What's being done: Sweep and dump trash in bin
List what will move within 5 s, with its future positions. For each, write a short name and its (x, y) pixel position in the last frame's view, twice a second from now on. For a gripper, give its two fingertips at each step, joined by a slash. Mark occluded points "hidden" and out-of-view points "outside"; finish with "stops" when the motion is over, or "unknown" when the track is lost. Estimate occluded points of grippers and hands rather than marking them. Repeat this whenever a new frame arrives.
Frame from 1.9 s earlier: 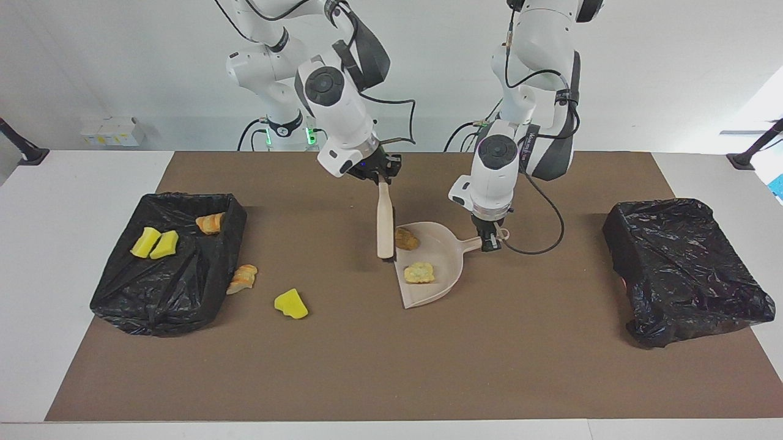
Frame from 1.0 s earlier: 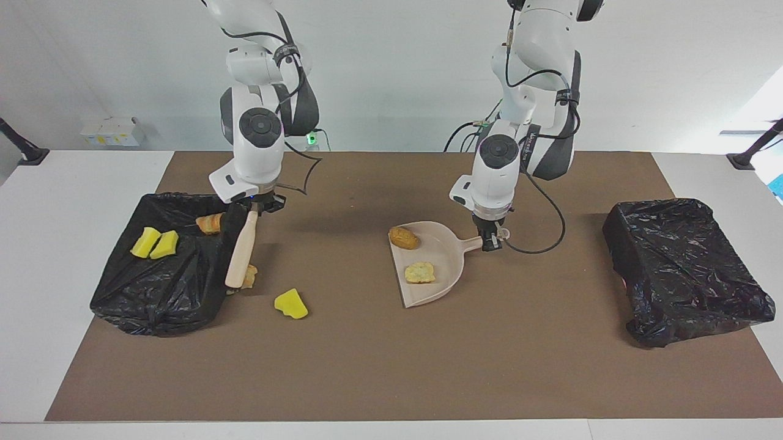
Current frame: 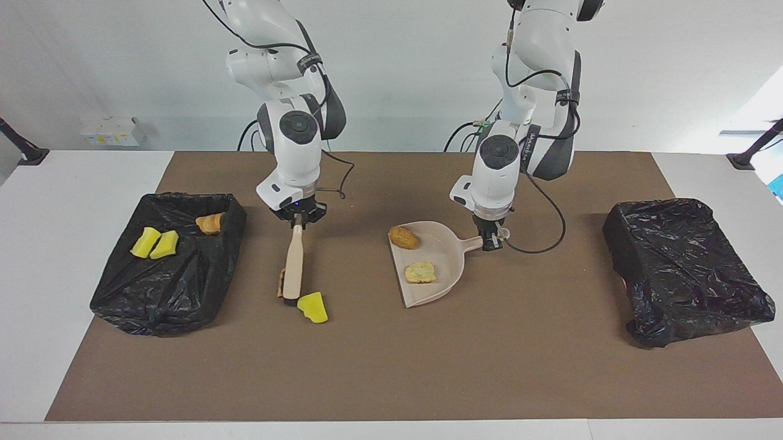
beige hand brush: (294, 263) (350, 259) (324, 269) (323, 294) (363, 292) (399, 264) (411, 254) (349, 244) (342, 231) (378, 231) (401, 231)
yellow sponge piece: (313, 307) (349, 320) (349, 320) (356, 316) (383, 297) (417, 267) (429, 258) (423, 259) (423, 259) (423, 259) (438, 261)
small croissant: (286, 284) (362, 285) (361, 286) (361, 285) (365, 275) (380, 253) (382, 252) (382, 252) (383, 252) (400, 251) (419, 249)
brown oval bread roll: (404, 237) (404, 236) (403, 238) (405, 238) (407, 236) (408, 236) (410, 235) (411, 235) (411, 235) (413, 234) (426, 233)
pale bread chunk: (420, 273) (421, 271) (424, 272) (428, 270) (434, 267) (441, 259) (449, 254) (444, 255) (444, 255) (444, 255) (456, 257)
robot's right gripper: (294, 227)/(304, 227) (347, 223)/(357, 223) (310, 232)/(320, 231) (301, 265)/(310, 263) (346, 259)/(355, 257) (388, 228)/(397, 225) (394, 222)/(403, 219) (339, 209)/(348, 208) (337, 197)/(346, 196) (373, 201)/(381, 200) (399, 201)/(407, 199)

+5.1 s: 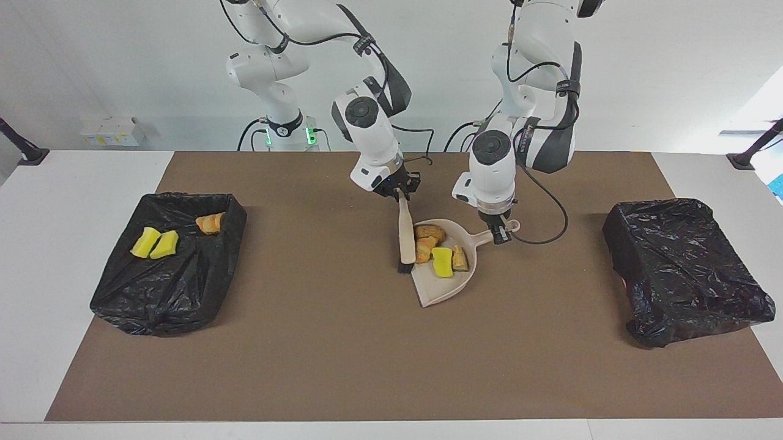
beige hand brush: (405, 231) (391, 227) (388, 213) (402, 200) (419, 191) stops
beige dustpan: (445, 258) (453, 255) (485, 253) (540, 251) (600, 246) (664, 228) (719, 214) (739, 225) (747, 228) (757, 226) (766, 222)
yellow sponge piece: (442, 262) (449, 258) (478, 257) (534, 254) (595, 250) (660, 231) (714, 217) (717, 231) (692, 257) (701, 267) (719, 257)
small croissant: (423, 248) (430, 245) (460, 242) (513, 239) (570, 234) (632, 216) (683, 205) (687, 221) (655, 246) (657, 263) (663, 280)
brown oval bread roll: (429, 233) (440, 229) (474, 226) (527, 223) (582, 218) (640, 199) (690, 188) (704, 196) (709, 202) (695, 216) (675, 241)
pale bread chunk: (459, 258) (466, 257) (495, 258) (551, 257) (613, 254) (680, 235) (739, 220) (750, 229) (712, 246) (668, 250) (653, 247)
robot's left gripper: (493, 233)/(498, 242) (502, 237)/(505, 247) (537, 244)/(539, 254) (603, 250)/(606, 261) (668, 235)/(674, 246) (733, 210)/(741, 220) outside outside outside outside outside
robot's right gripper: (399, 200)/(407, 199) (384, 195)/(393, 194) (378, 182)/(386, 181) (393, 164)/(401, 163) (413, 163)/(421, 163) (415, 174)/(427, 174) (392, 165)/(425, 165) (343, 161)/(381, 158) (274, 170)/(315, 163) (217, 175)/(261, 166) (149, 174)/(196, 169)

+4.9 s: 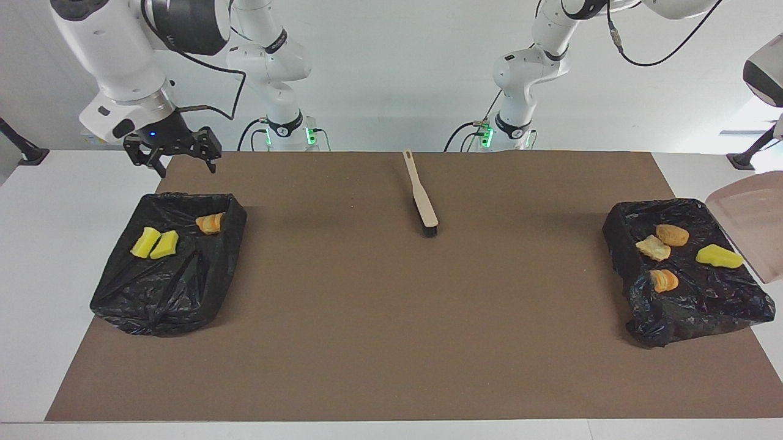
beige dustpan: (765, 224) (764, 217) (697, 224) (628, 232) (568, 246) (516, 265) (482, 285) (463, 299) (442, 310) (433, 313) (433, 312)
brown oval bread roll: (672, 235) (685, 257) stops
robot's left gripper: outside outside (781, 176)/outside (693, 183)/(703, 192) (622, 198)/(632, 206) (538, 214)/(550, 219) (487, 232)/(499, 234) (457, 242)/(469, 243) (425, 256)/(436, 255) (415, 259)/(431, 258) (410, 261)/(443, 259)
robot's right gripper: (165, 174)/(211, 170) (148, 171)/(193, 169) (162, 165)/(206, 166) stops

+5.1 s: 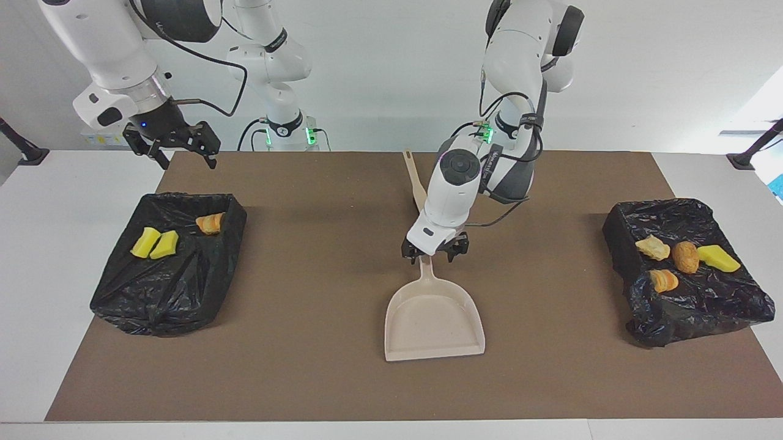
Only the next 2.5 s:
robot's left gripper: (413, 262)/(447, 260) (450, 249)/(486, 244) (499, 207)/(537, 202) (549, 172)/(590, 171) (582, 156)/(623, 157) (580, 143)/(620, 144)

